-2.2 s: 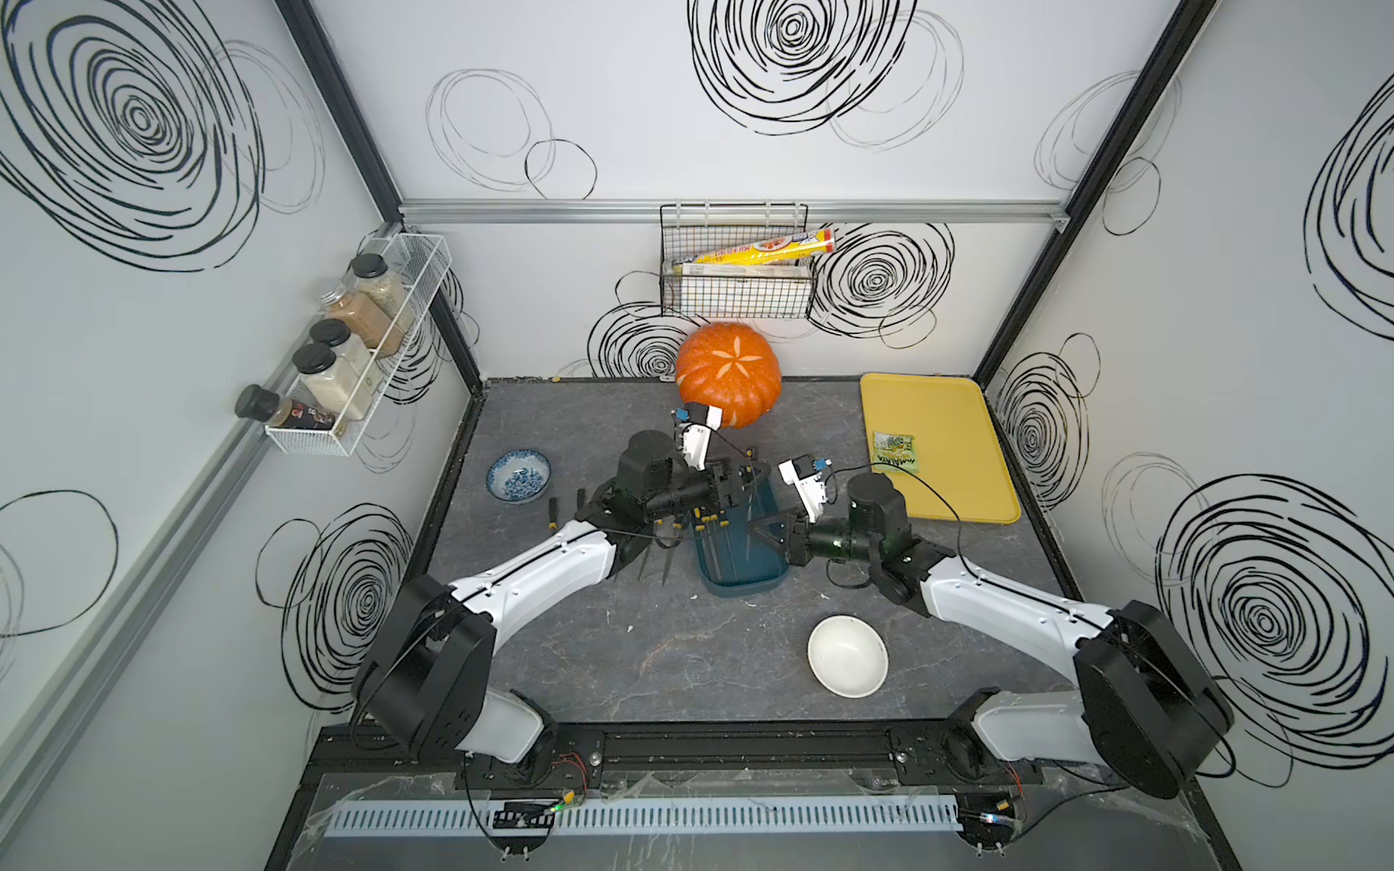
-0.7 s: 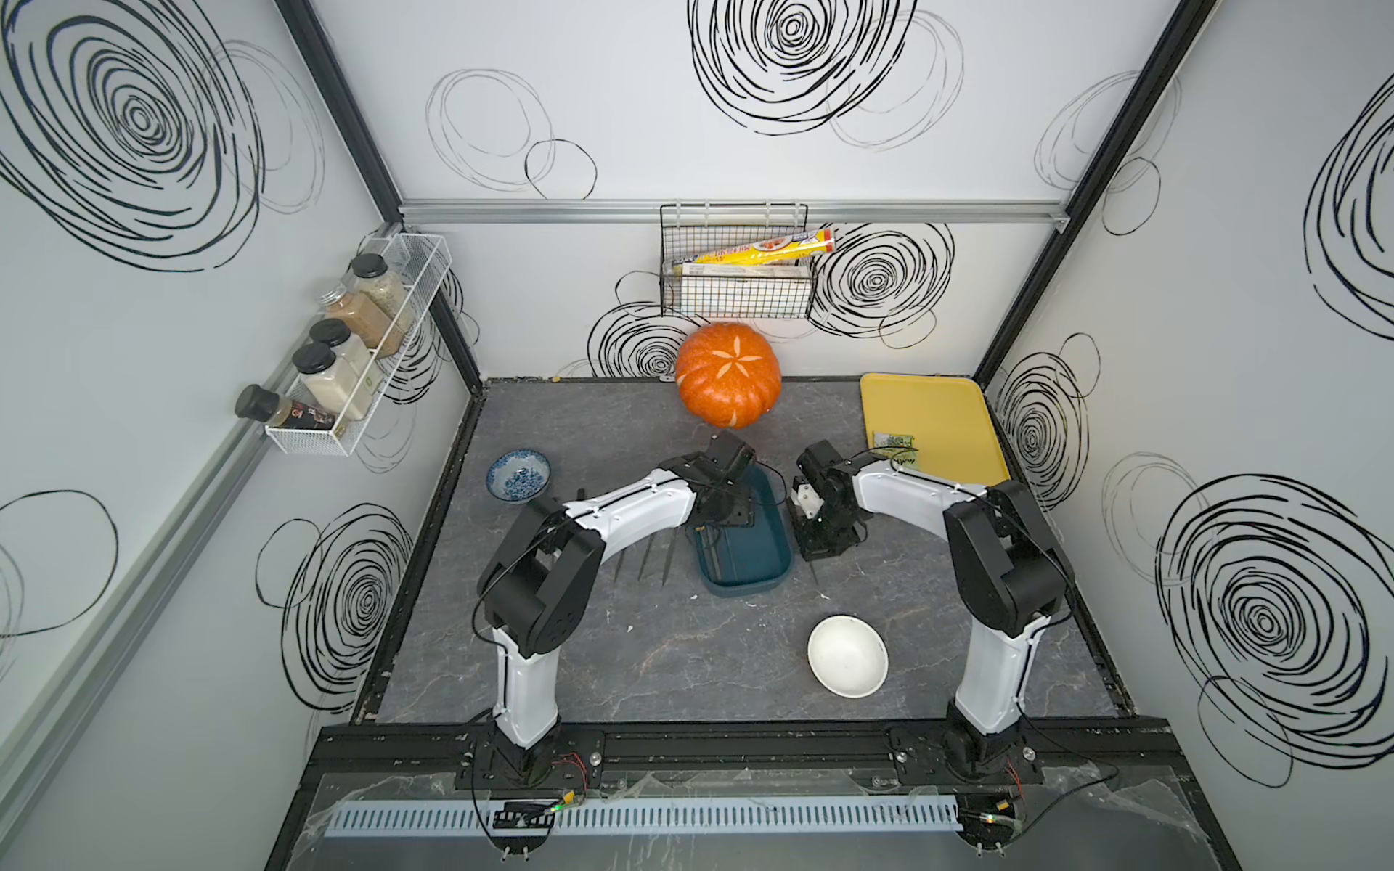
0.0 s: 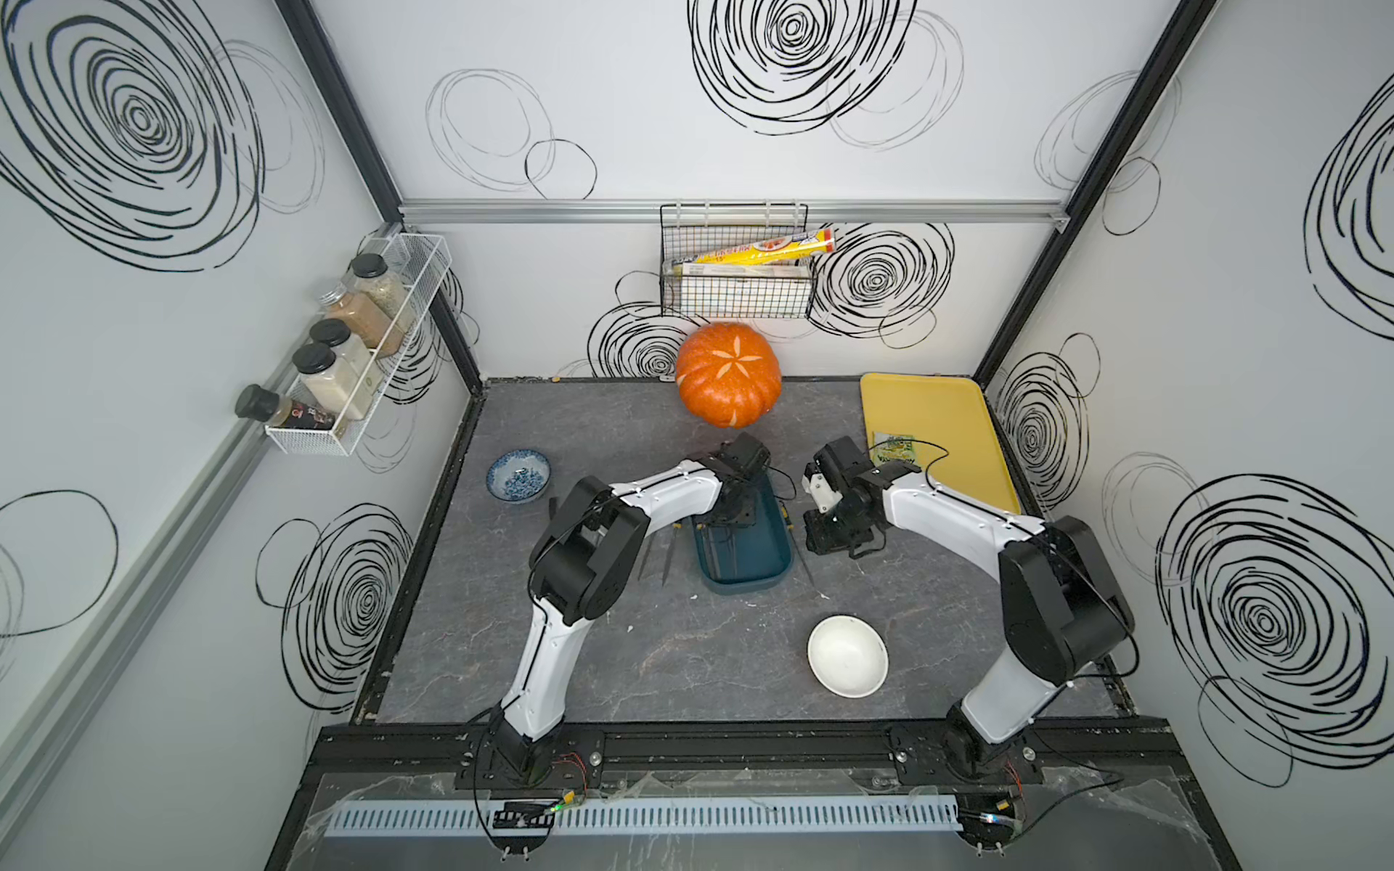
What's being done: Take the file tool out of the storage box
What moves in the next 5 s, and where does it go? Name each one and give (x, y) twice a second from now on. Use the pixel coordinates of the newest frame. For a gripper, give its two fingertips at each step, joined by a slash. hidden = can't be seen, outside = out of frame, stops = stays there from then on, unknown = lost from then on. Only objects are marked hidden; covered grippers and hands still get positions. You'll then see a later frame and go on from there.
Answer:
file with black and yellow handle: (721, 533) (721, 533) (721, 531) (721, 528) (728, 520) (736, 505) (740, 483) (744, 473) (748, 477) (752, 483) (801, 485)
robot's left gripper: (723, 517)/(739, 517) (728, 513)/(740, 513) (729, 510)/(740, 509) (728, 507)/(740, 506) (737, 501)/(744, 501) (736, 493)/(743, 493) (735, 472)/(741, 471) (741, 453)/(746, 453) (748, 465)/(753, 465) (749, 463)/(751, 463) (708, 476)/(750, 469)
robot's right gripper: (807, 547)/(822, 544) (809, 542)/(822, 540) (805, 539)/(818, 537) (800, 542)/(812, 540) (797, 545)/(808, 544) (799, 526)/(809, 524) (769, 515)/(788, 509) (749, 513)/(760, 508) (735, 501)/(741, 499) (739, 503)/(740, 503) (793, 501)/(795, 501)

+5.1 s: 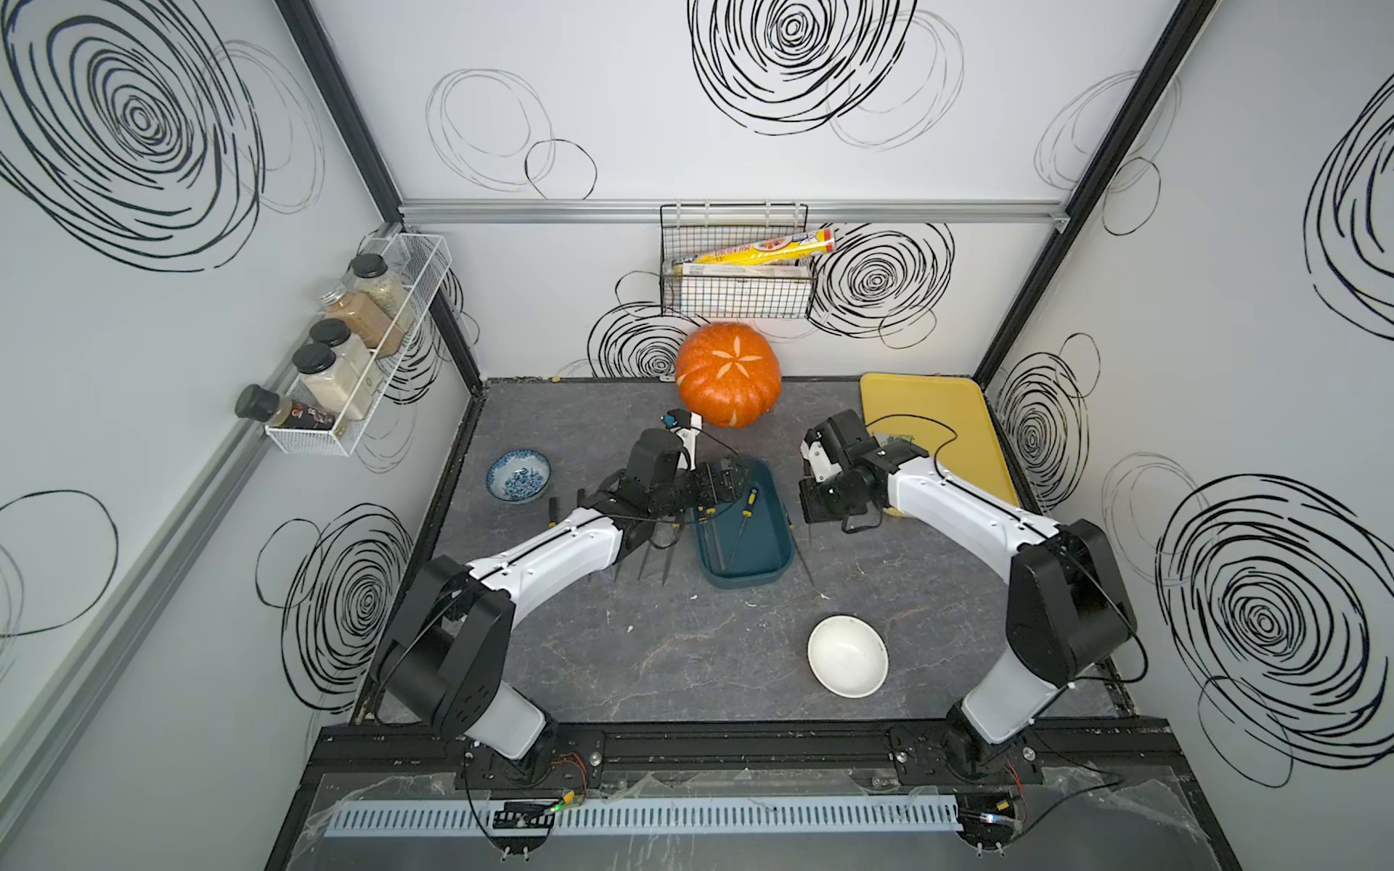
file with black and yellow handle: (810, 486) (823, 512) (823, 527) stops
robot's left gripper: (708, 475)/(751, 469) (719, 487)/(764, 485) (715, 494)/(761, 493) (715, 499)/(761, 498) (722, 502)/(760, 504) (737, 492)/(768, 496) (746, 498)/(756, 500) (739, 504)/(748, 506) (746, 454)/(754, 455) (755, 460)/(762, 461) (758, 465)/(765, 466)
robot's right gripper: (805, 511)/(807, 511) (829, 529)/(831, 528) (830, 542)/(832, 542) (830, 546)/(832, 545) (827, 546)/(836, 543) (833, 523)/(848, 520) (823, 522)/(839, 520) (812, 523)/(826, 520) (775, 520)/(801, 508) (747, 530)/(757, 522) (741, 531)/(742, 531)

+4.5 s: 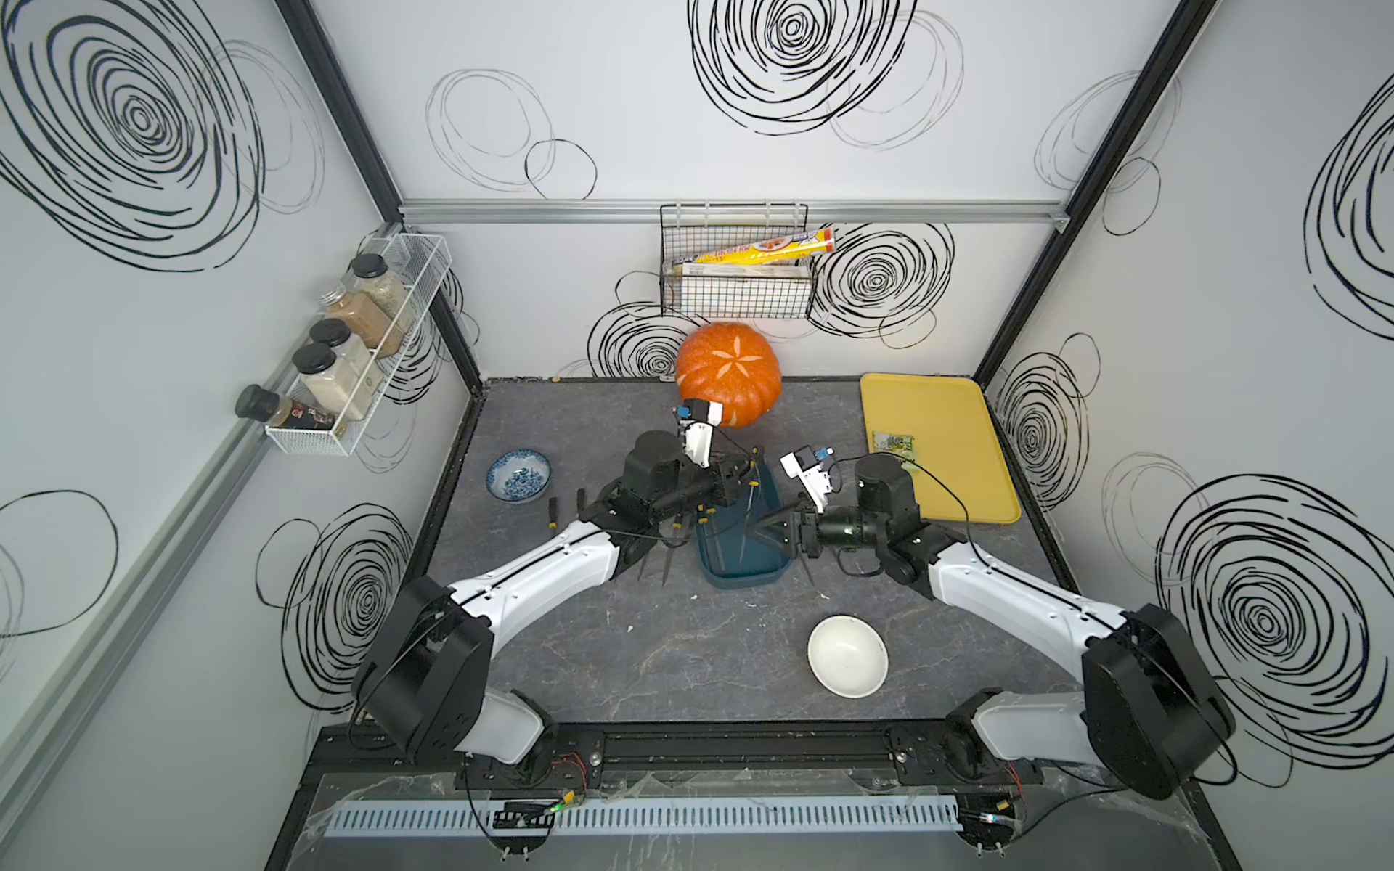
file with black and yellow handle: (749, 501) (754, 505) (793, 494) (827, 509) (840, 533) stops
file with black and yellow handle: (714, 531) (714, 531) (714, 531) (714, 531) (714, 531) (714, 531) (714, 531) (714, 531) (719, 531) (733, 528) (743, 522)
robot's left gripper: (755, 460)/(762, 461) (758, 465)/(765, 466) (732, 470)/(771, 471) (720, 472)/(764, 473) (719, 481)/(763, 484) (722, 486)/(767, 489) (718, 489)/(757, 490) (710, 503)/(748, 505) (706, 505)/(746, 506) (727, 502)/(743, 503) (742, 506)/(751, 507)
robot's right gripper: (747, 530)/(757, 522) (741, 531)/(742, 531) (748, 513)/(749, 512) (835, 533)/(837, 533) (849, 549)/(850, 548) (847, 547)/(850, 546) (836, 525)/(852, 521) (828, 515)/(847, 511) (819, 505)/(836, 501) (811, 510)/(826, 506) (810, 514)/(826, 510)

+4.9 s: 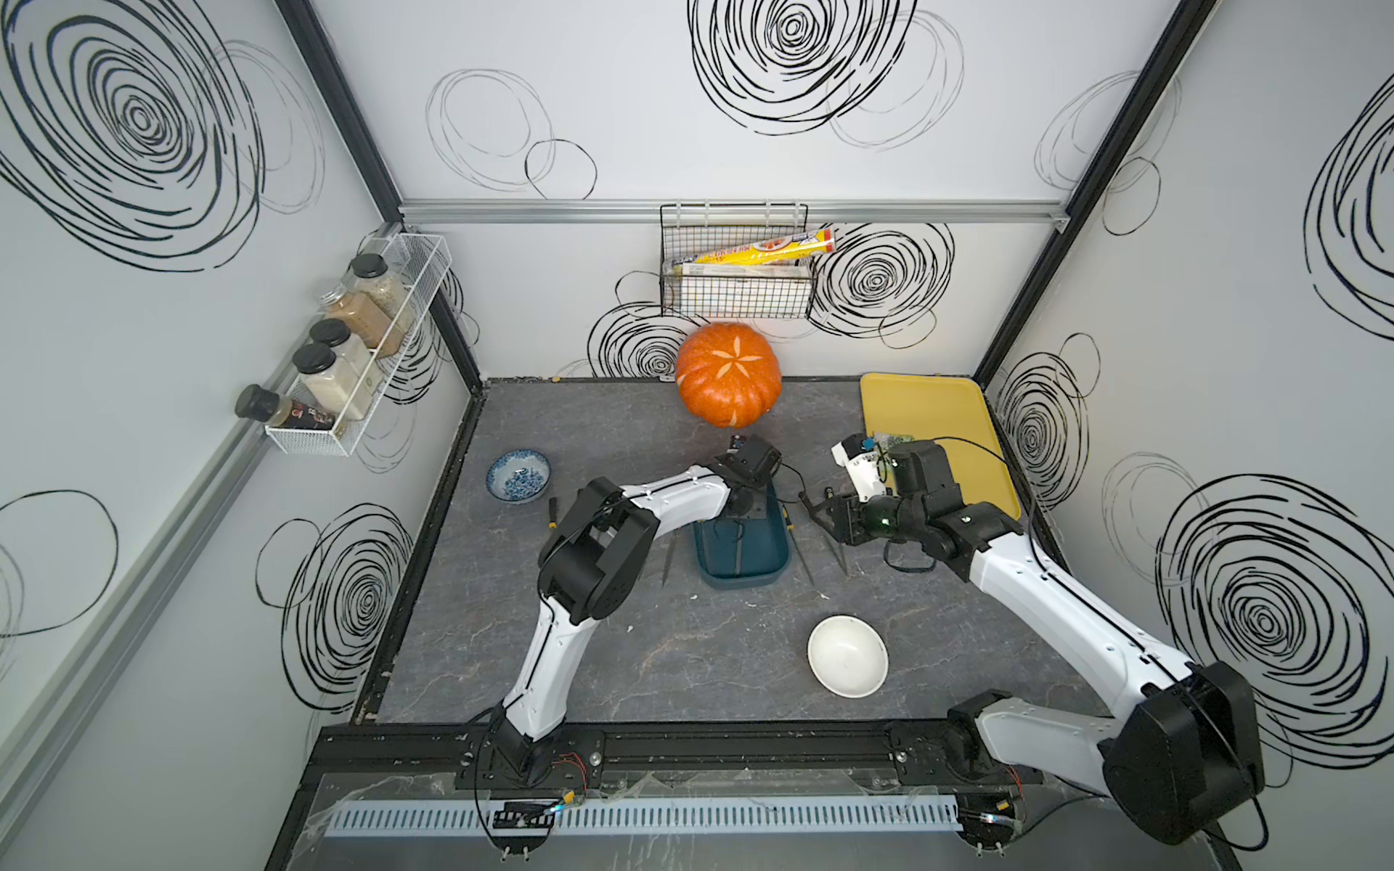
file with black and yellow handle: (740, 527) (753, 504) (758, 498) (757, 502) (780, 498) (821, 501) (853, 534) stops
robot's left gripper: (739, 504)/(748, 505) (763, 443)/(772, 443) (762, 465)/(770, 466) (760, 464)/(769, 465) (739, 470)/(782, 474) (727, 474)/(773, 477) (723, 481)/(770, 484) (722, 485)/(769, 489) (722, 490)/(768, 493) (720, 486)/(766, 491) (705, 498)/(754, 498)
robot's right gripper: (809, 514)/(825, 509) (790, 528)/(807, 517) (754, 532)/(762, 522) (744, 526)/(747, 524) (747, 525)/(748, 525) (828, 528)/(830, 528) (855, 555)/(857, 555) (860, 558)/(862, 558) (862, 561)/(865, 561) (861, 567)/(869, 566) (850, 540)/(870, 539)

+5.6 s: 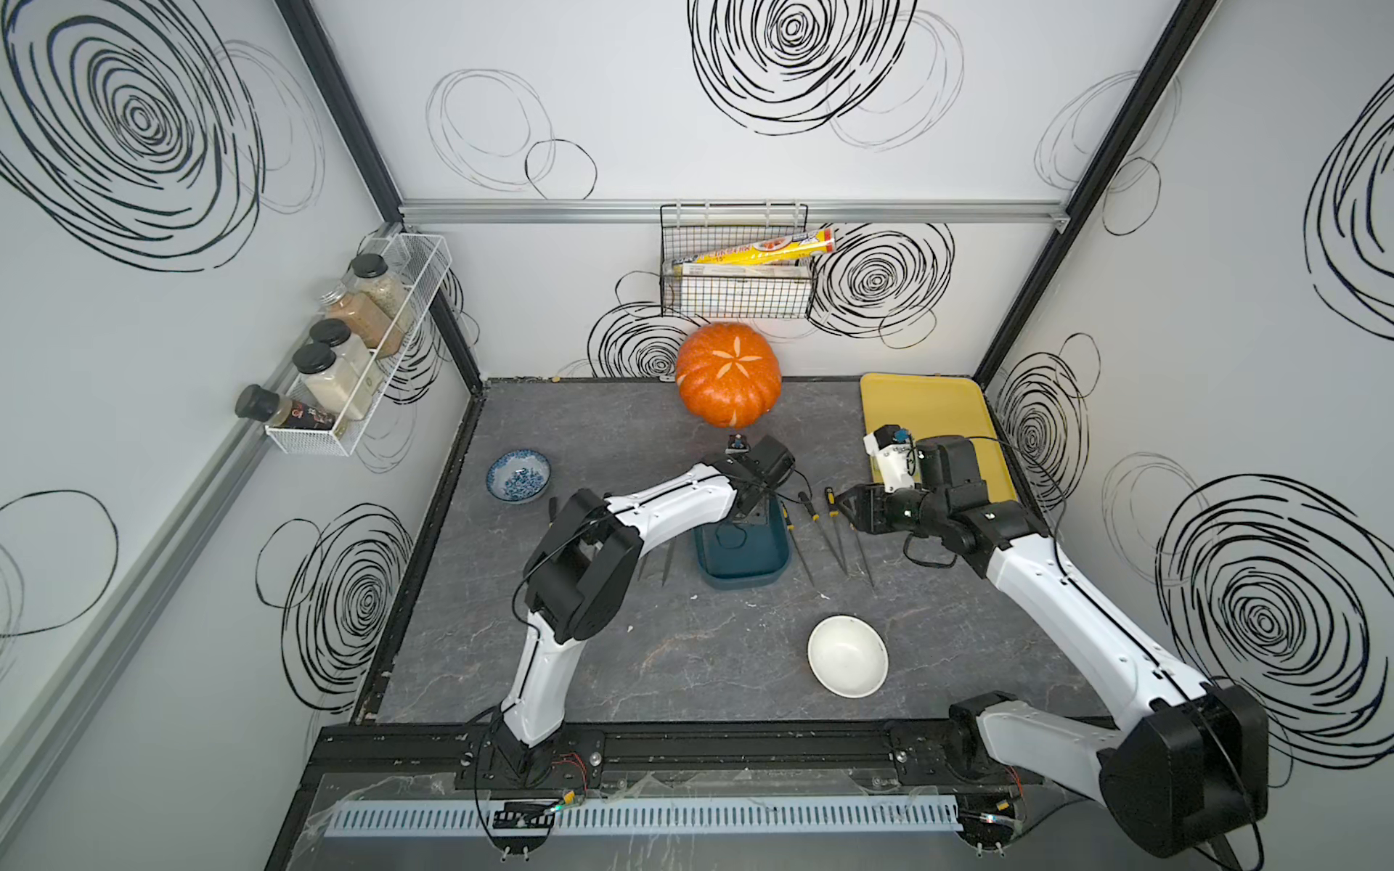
file with black and yellow handle: (710, 531) (710, 531) (710, 531) (710, 528) (712, 523) (716, 521) (727, 520) (757, 489) (761, 495) stops
robot's left gripper: (712, 506)/(750, 508) (701, 510)/(747, 512) (698, 511)/(744, 513) (704, 502)/(745, 503) (713, 502)/(751, 504) (709, 503)/(749, 505) (728, 498)/(738, 498) (753, 461)/(764, 462) (759, 448)/(770, 449) (761, 455)/(771, 456) (751, 457)/(775, 460)
robot's right gripper: (834, 501)/(853, 500) (834, 495)/(851, 490) (832, 495)/(848, 490) (831, 499)/(846, 494) (828, 500)/(843, 495) (827, 503)/(842, 498) (826, 501)/(841, 497) (817, 514)/(833, 506) (787, 537)/(792, 523) (748, 528)/(756, 519) (749, 528)/(750, 528)

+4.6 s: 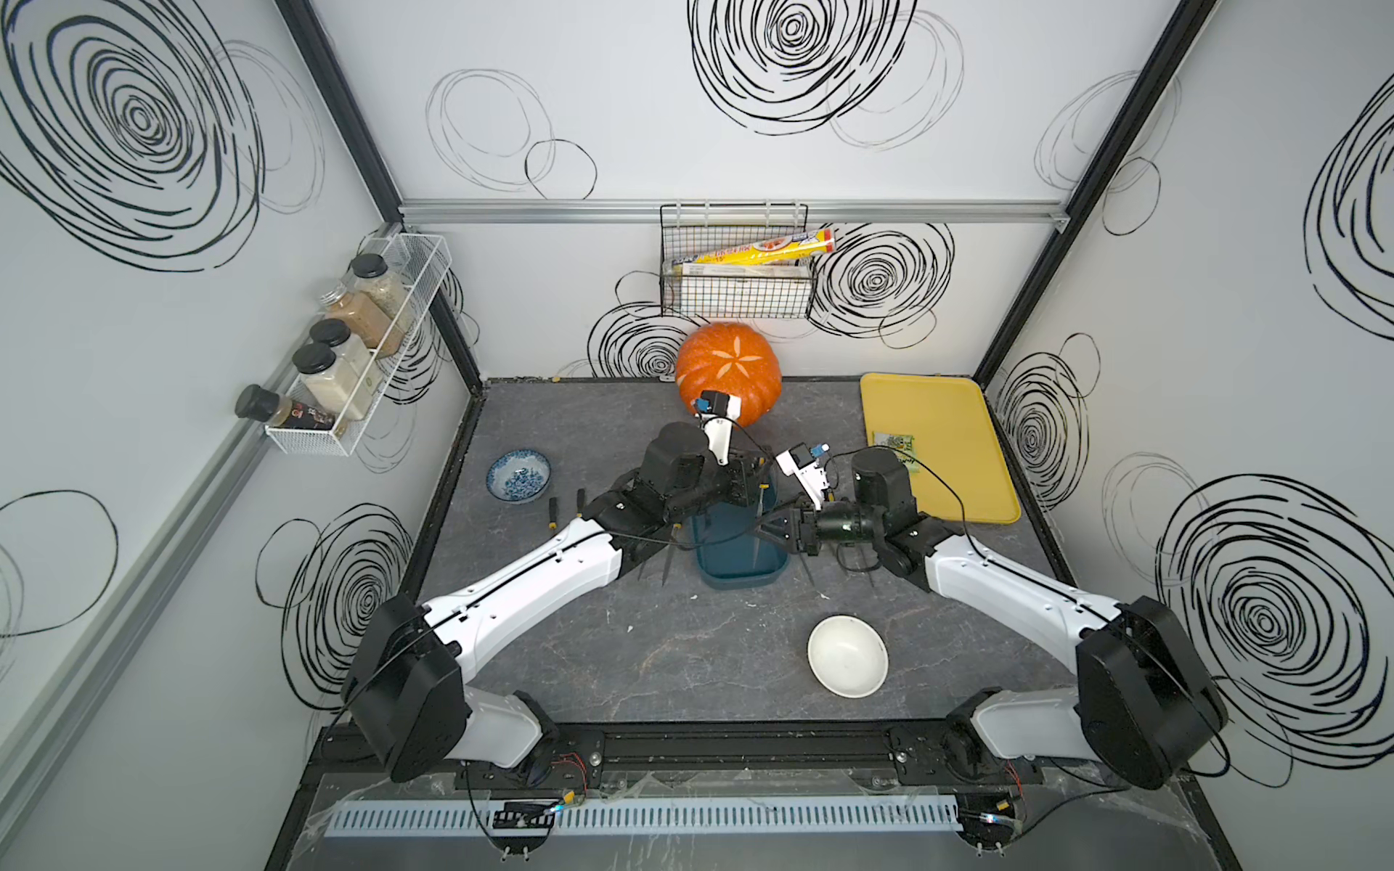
file with black and yellow handle: (762, 499) (771, 494) (865, 516) (886, 544) stops
robot's left gripper: (762, 455)/(772, 457) (735, 460)/(780, 465) (709, 493)/(754, 498) (714, 500)/(756, 508) (715, 502)/(757, 510) (713, 509)/(756, 515) (711, 510)/(754, 516) (624, 470)/(676, 471) (518, 530)/(575, 517) (526, 497)/(579, 488) (528, 495)/(582, 487)
robot's right gripper: (747, 528)/(753, 522) (756, 522)/(757, 521) (859, 529)/(860, 529) (888, 563)/(889, 563) (879, 564)/(881, 564) (880, 564)/(885, 563) (880, 564)/(891, 563) (859, 488)/(913, 490) (881, 524)/(937, 520) (911, 500)/(967, 507) (909, 493)/(965, 499)

